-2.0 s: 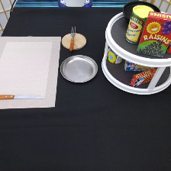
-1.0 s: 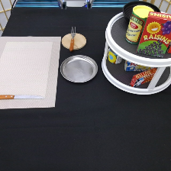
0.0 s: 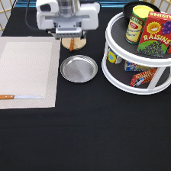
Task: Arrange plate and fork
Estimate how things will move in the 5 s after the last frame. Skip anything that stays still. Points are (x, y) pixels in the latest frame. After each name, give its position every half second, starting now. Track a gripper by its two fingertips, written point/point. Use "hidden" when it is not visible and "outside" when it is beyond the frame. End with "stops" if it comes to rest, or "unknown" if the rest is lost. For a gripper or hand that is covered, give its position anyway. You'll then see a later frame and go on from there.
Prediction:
round silver metal plate: (79, 69) (79, 69) (79, 69) (79, 69) (79, 69) (74, 69) (68, 70) (60, 70) (50, 71) (41, 71) (32, 70)
gripper: (60, 39)/(80, 39) (62, 54)/(81, 53) (67, 64)/(85, 63) (68, 67)/(86, 66) (68, 69)/(85, 68) (63, 70)/(81, 69) (58, 69)/(76, 69) (50, 69)/(67, 68) (41, 69)/(59, 67) (33, 68)/(51, 67) (24, 66)/(42, 66)

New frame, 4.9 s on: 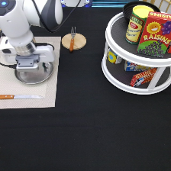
round silver metal plate: (34, 70) (23, 68) (21, 68) stops
gripper: (26, 67)/(44, 66) (17, 64)/(34, 65) (16, 63)/(33, 64) (22, 60)/(41, 59) (32, 48)/(52, 47) (45, 41)/(65, 42) (56, 35)/(75, 37) (61, 37)/(79, 37) (64, 36)/(80, 36) (63, 37)/(79, 37) (62, 41)/(78, 40)

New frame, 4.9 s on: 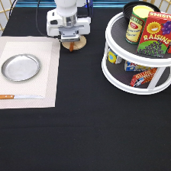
fork with wooden handle: (72, 39) (72, 39) (72, 39) (72, 38) (70, 35) (66, 31) (55, 29) (47, 28) (46, 29) (47, 30) (45, 29)
gripper: (62, 41)/(77, 40) (66, 41)/(81, 41) (66, 41)/(81, 41) (68, 41)/(79, 41) (72, 41)/(74, 41) (66, 34)/(68, 34) (53, 30)/(55, 30) (44, 29)/(46, 29) (44, 29)/(46, 30) (46, 31)/(47, 32) (44, 30)/(44, 31)

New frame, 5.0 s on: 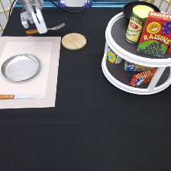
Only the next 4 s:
fork with wooden handle: (45, 29) (39, 33) (32, 37) (28, 41) (28, 42) (29, 43) (29, 43) stops
gripper: (44, 30)/(44, 31) (38, 30)/(38, 32) (31, 36)/(31, 37) (26, 41)/(26, 43) (27, 42)/(27, 44) (28, 43)/(28, 45) (28, 43)/(28, 45) (27, 42)/(27, 45) (25, 36)/(24, 46)

